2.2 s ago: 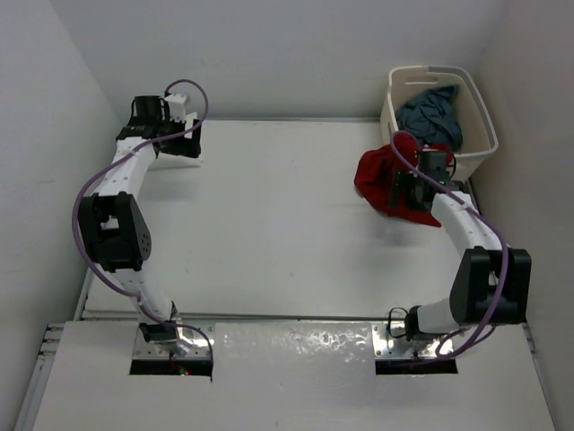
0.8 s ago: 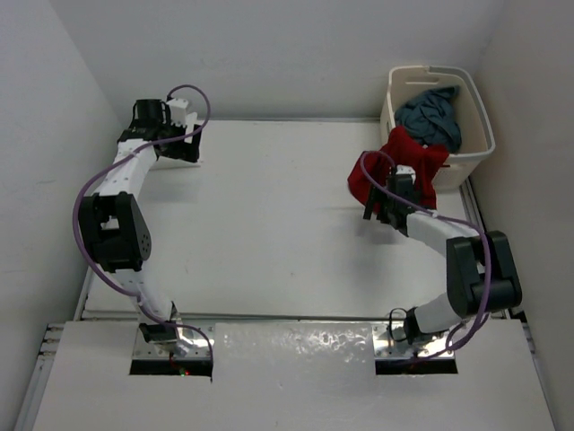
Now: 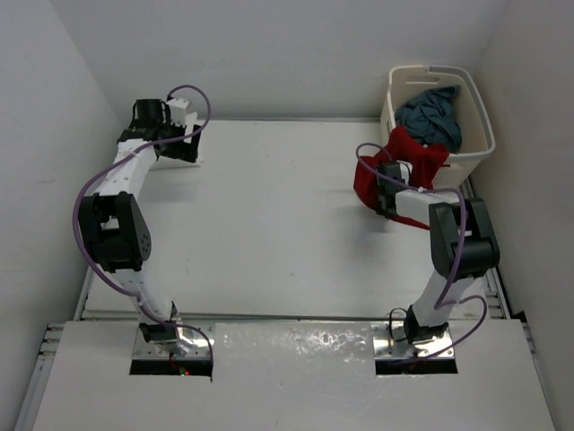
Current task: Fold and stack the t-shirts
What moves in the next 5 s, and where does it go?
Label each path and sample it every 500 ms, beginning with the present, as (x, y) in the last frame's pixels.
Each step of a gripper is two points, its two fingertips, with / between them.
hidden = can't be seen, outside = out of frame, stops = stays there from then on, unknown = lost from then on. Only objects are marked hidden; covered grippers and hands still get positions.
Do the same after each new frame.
red t-shirt: (397, 176) (382, 111) (347, 94) (253, 228) (255, 230) (254, 231) (272, 193) (290, 155) (284, 192) (285, 236) (288, 233)
robot's left gripper: (169, 147)/(198, 155) (171, 147)/(200, 155) (171, 143)/(200, 149) (142, 144)/(174, 147) (176, 200)/(200, 211) (190, 219)/(209, 225) (230, 155)/(231, 156) (301, 66)/(302, 68) (264, 40)/(266, 43) (299, 104)/(300, 105) (214, 104)/(243, 116)
robot's right gripper: (389, 211)/(389, 211) (432, 15)/(433, 15) (299, 21)/(299, 20) (305, 168)/(312, 167) (290, 198)/(315, 183) (299, 214)/(325, 201) (314, 200)/(341, 188) (370, 144)/(410, 138) (354, 137)/(391, 125) (336, 168)/(367, 154) (293, 258)/(312, 230)

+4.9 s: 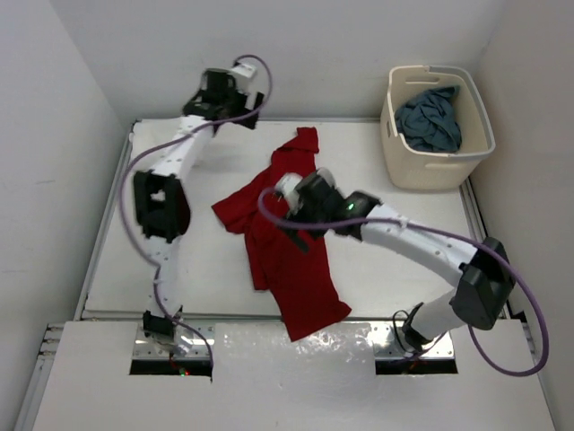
red t-shirt: (288, 233) (288, 233) (287, 232) (285, 227) (284, 222) (286, 213) (288, 206) (293, 199) (271, 88) (278, 152) (281, 196)
robot's left gripper: (231, 106)/(258, 118) (154, 142)/(189, 151) (165, 184)/(197, 194) (166, 184)/(198, 195) (185, 192)/(208, 202) (242, 214)/(258, 237) (282, 256)/(290, 288) (283, 253)/(284, 254) (197, 7)/(199, 9) (215, 145)/(216, 147) (207, 221)/(210, 254)
robot's right gripper: (296, 241)/(317, 215) (275, 320)/(292, 289) (278, 329)/(301, 309) (275, 298)/(296, 285) (281, 278)/(282, 277) (333, 223)/(334, 223) (352, 221)/(353, 222) (362, 216)/(363, 216) (399, 47)/(400, 47) (386, 177)/(387, 177) (366, 276)/(367, 277)

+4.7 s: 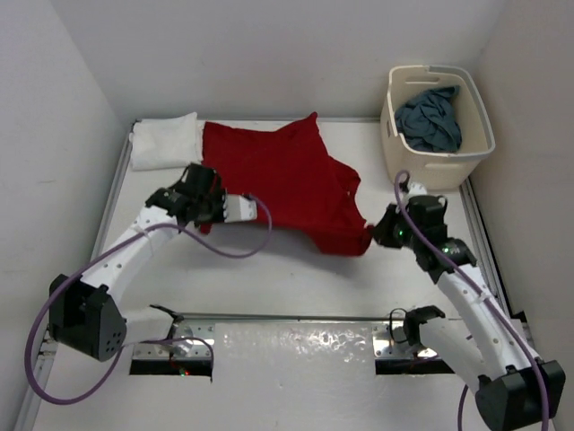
red t-shirt: (282, 183) (281, 202) (280, 215) (283, 205) (290, 134) (287, 133) (277, 202) (274, 224) (275, 218) (275, 214) (275, 214)
robot's left gripper: (211, 208)/(211, 212) (181, 226)/(191, 252) (172, 240)/(197, 252) (189, 257)/(190, 257) (185, 92)/(186, 93) (162, 49)/(164, 50) (162, 246)/(163, 247) (159, 279)/(161, 280) (170, 235)/(171, 236) (133, 191)/(152, 195) (162, 235)/(169, 258)
robot's right gripper: (371, 230)/(372, 230) (365, 272)/(366, 272) (368, 266)/(369, 266) (368, 268)/(368, 268) (376, 78)/(376, 78) (406, 107)/(407, 108) (368, 256)/(369, 256) (367, 268)/(368, 268) (364, 240)/(365, 240) (360, 219)/(360, 219) (355, 219)/(356, 219)

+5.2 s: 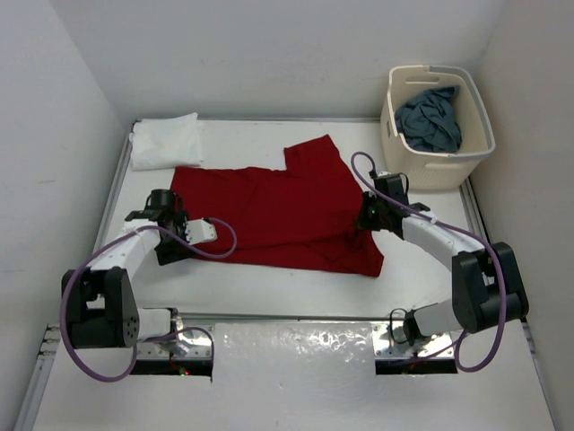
red t-shirt: (275, 214) (275, 214) (275, 210) (275, 209) (275, 209) (275, 208) (272, 203) (273, 203) (274, 203) (272, 213) (271, 220)
robot's left gripper: (166, 235)/(171, 258) (172, 242)/(173, 243) (172, 211)/(172, 212) (163, 206)/(169, 211) (164, 206)/(176, 210) (179, 218)/(183, 218) (160, 197)/(163, 198) (148, 194)/(165, 197) (160, 232)/(178, 235) (164, 246)/(166, 247) (145, 202)/(158, 205)
robot's right gripper: (356, 223)/(356, 223) (356, 223)/(356, 223) (358, 208)/(359, 208) (357, 200)/(358, 200) (355, 200)/(356, 200) (355, 201)/(356, 201) (355, 196)/(356, 196) (343, 183)/(370, 185) (358, 235)/(384, 239) (369, 258)/(370, 258) (374, 225)/(397, 226)

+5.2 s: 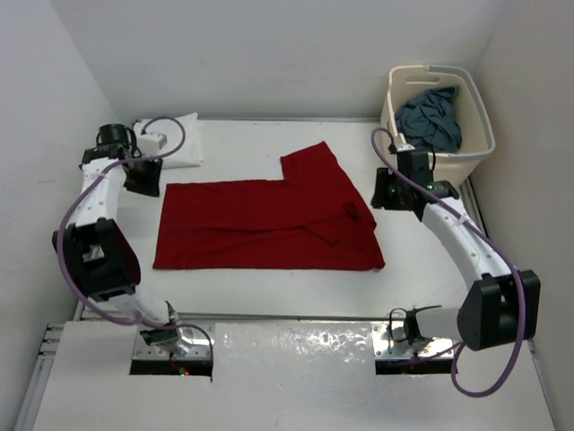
red t-shirt: (271, 220) (271, 220) (271, 220) (271, 221) (271, 222) (273, 230) (274, 236) (274, 236) (271, 235) (280, 202) (288, 184)
robot's left gripper: (154, 193)/(162, 195) (173, 207)/(188, 209) (178, 216)/(183, 217) (180, 216)/(182, 217) (172, 213)/(174, 214) (161, 235)/(163, 236) (127, 226)/(157, 236) (134, 231)/(164, 233) (159, 227)/(160, 228) (187, 162)/(195, 165) (166, 140)/(194, 146)
robot's right gripper: (373, 202)/(386, 203) (345, 207)/(362, 208) (343, 206)/(360, 207) (345, 204)/(353, 205) (365, 206)/(366, 206) (380, 238)/(380, 238) (361, 236)/(390, 235) (298, 156)/(321, 153) (299, 166)/(299, 166) (351, 131)/(363, 135) (339, 136)/(366, 139)

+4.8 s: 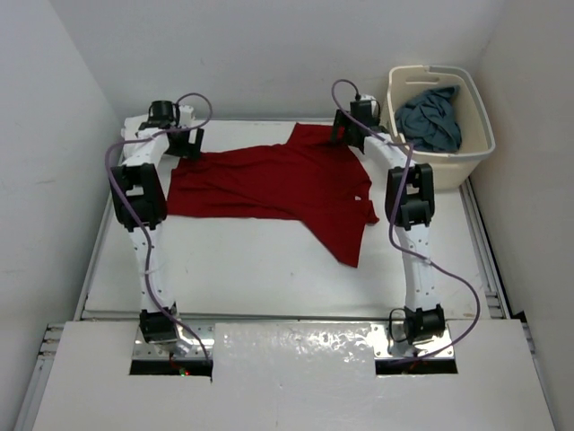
red t-shirt: (288, 184) (288, 184) (288, 184) (286, 184) (285, 184) (284, 185) (284, 185) (284, 185) (284, 187) (283, 192) (283, 196)
robot's left gripper: (173, 153)/(199, 158) (178, 153)/(189, 155) (185, 175)/(200, 178) (194, 176)/(196, 176) (192, 180)/(193, 180) (191, 179)/(193, 179) (187, 177)/(196, 179) (185, 180)/(195, 181) (186, 179)/(187, 180) (180, 179)/(182, 179) (176, 215)/(189, 220)
robot's right gripper: (337, 136)/(362, 141) (355, 159)/(374, 159) (357, 238)/(375, 240) (354, 245)/(360, 246) (353, 248)/(368, 251) (344, 252)/(353, 253) (347, 253)/(348, 253) (349, 254)/(350, 255) (358, 254)/(358, 254) (364, 238)/(364, 238) (363, 248)/(364, 248)

